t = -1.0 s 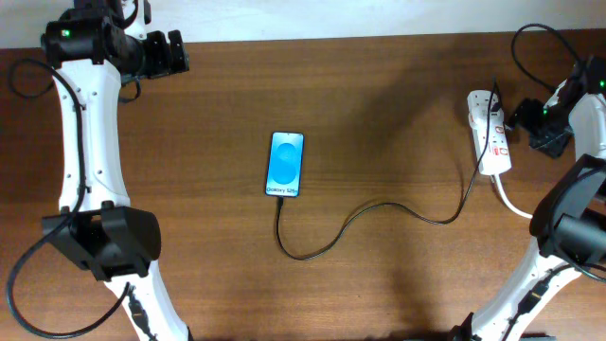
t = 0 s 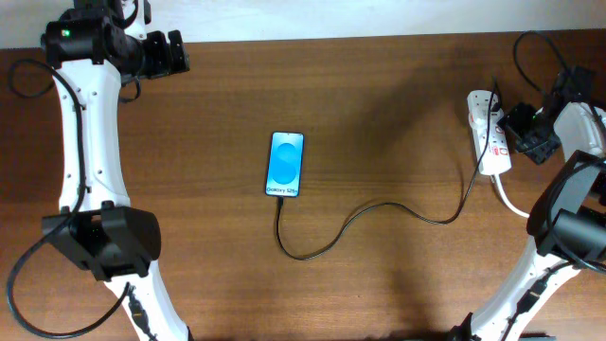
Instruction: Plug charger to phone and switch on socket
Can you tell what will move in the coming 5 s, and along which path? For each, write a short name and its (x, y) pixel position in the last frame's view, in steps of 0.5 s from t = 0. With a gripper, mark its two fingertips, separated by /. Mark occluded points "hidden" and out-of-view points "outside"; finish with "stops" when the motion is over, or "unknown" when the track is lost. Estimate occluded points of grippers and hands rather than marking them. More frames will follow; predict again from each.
robot's right gripper: (501, 129)/(525, 152) (501, 130)/(524, 153) (487, 133)/(509, 157) (539, 116)/(565, 142) (545, 103)/(586, 125) (483, 127)/(530, 135) (496, 156)/(567, 160) (451, 159)/(518, 142) (414, 212)/(464, 196) stops

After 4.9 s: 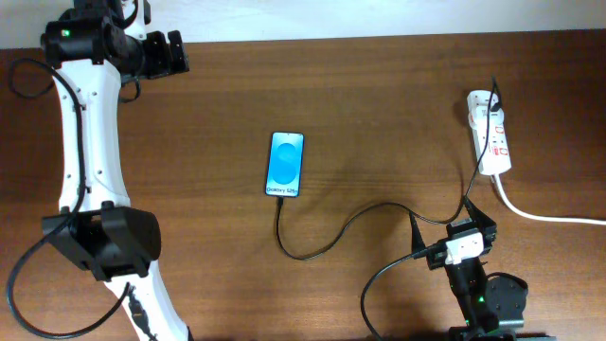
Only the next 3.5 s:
robot's left gripper: (141, 73)/(187, 60) (128, 104)/(178, 92) (140, 148)/(196, 154) (144, 205)/(198, 205) (146, 216)/(199, 216) stops

